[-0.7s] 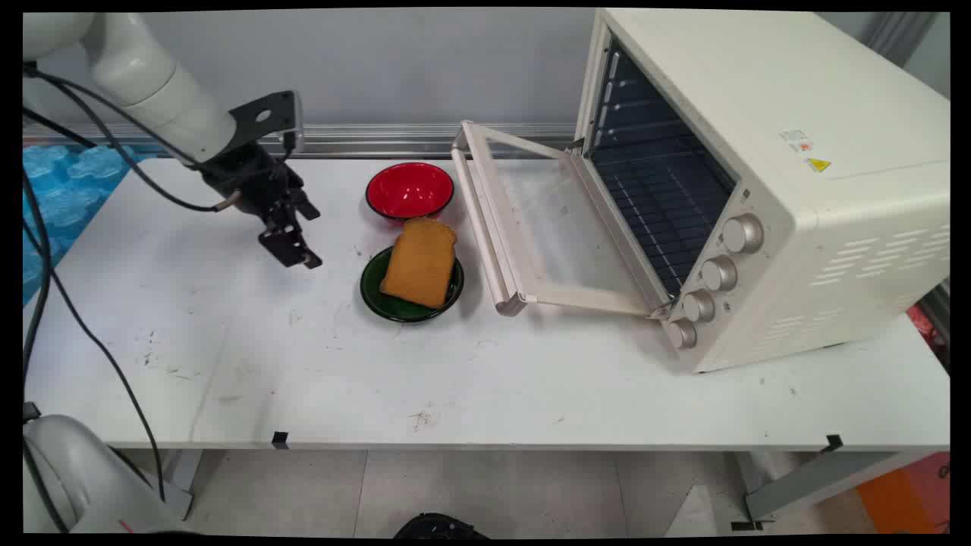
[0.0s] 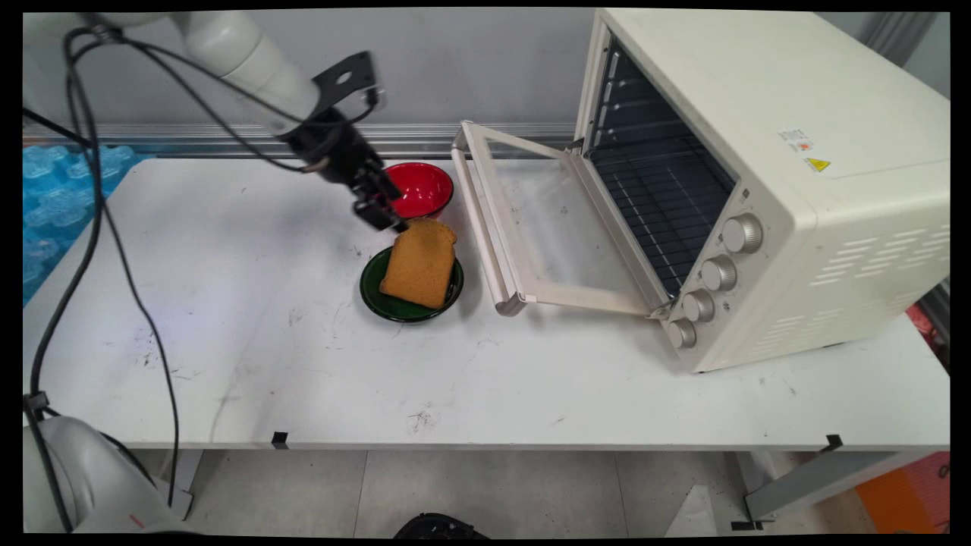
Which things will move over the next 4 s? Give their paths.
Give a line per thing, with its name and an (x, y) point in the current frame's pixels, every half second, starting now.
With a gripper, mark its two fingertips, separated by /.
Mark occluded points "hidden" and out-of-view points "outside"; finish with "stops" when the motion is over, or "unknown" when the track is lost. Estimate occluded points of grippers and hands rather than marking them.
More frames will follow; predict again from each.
oven door with glass window: (549, 221) (549, 221) (549, 221) (549, 221) (549, 221) (552, 218) (561, 207) (571, 195) (587, 182)
black robot gripper: (404, 229)/(399, 196) (431, 227)/(431, 209) (456, 228)/(459, 222) (463, 245)/(468, 238) (470, 250)/(475, 244) (478, 246)/(482, 240) (491, 225)/(496, 219) (506, 202)/(510, 196) (532, 182)/(537, 176)

